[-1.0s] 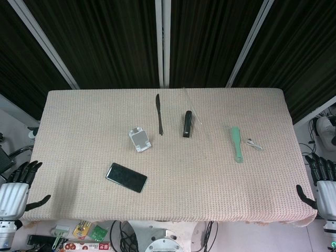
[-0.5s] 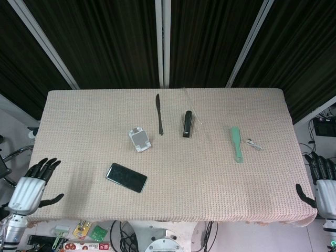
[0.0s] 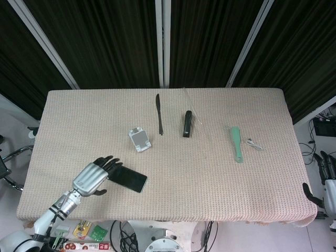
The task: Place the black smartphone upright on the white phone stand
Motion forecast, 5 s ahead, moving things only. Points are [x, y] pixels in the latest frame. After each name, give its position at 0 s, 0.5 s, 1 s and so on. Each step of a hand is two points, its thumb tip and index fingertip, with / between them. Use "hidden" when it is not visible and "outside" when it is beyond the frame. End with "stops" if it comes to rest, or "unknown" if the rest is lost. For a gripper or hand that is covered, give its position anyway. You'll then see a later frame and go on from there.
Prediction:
black smartphone: [127, 177] [127, 177] [127, 177] [127, 177] [128, 177] [127, 177] [120, 170] [109, 153] [115, 131] [141, 133] [140, 134]
left robot hand: [106, 191]/[122, 163] [117, 189]/[134, 165] [116, 187]/[132, 166] [117, 185]/[132, 166] [118, 184]/[132, 167] [116, 184]/[130, 166] [110, 177]/[124, 160] [99, 158]/[113, 141] [102, 134]/[116, 113] [129, 134]/[148, 116] [129, 135]/[149, 119]
right robot hand: [304, 184]/[314, 154] [314, 184]/[327, 155] [312, 184]/[323, 154] [311, 185]/[323, 155] [310, 185]/[322, 156] [309, 186]/[320, 156] [309, 185]/[319, 156] [308, 184]/[319, 155] [309, 185]/[320, 155] [314, 187]/[327, 157] [316, 186]/[329, 157]

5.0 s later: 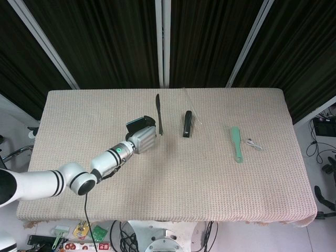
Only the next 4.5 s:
left robot hand: [129, 135]/[149, 119] [129, 134]/[149, 118] [129, 136]/[148, 119] [129, 136]/[148, 120] [129, 136]/[148, 120] [128, 137]/[147, 121] [128, 138]/[147, 121] [129, 140]/[149, 121] [127, 142]/[154, 122] [96, 167]/[92, 128]
right robot hand: [316, 186]/[329, 157] [317, 186]/[330, 156] [318, 186]/[330, 156] [319, 186]/[331, 157] [319, 186]/[331, 157] [318, 186]/[330, 157] [319, 186]/[331, 157] [320, 186]/[332, 157] [317, 185]/[329, 155] [310, 185]/[321, 155]

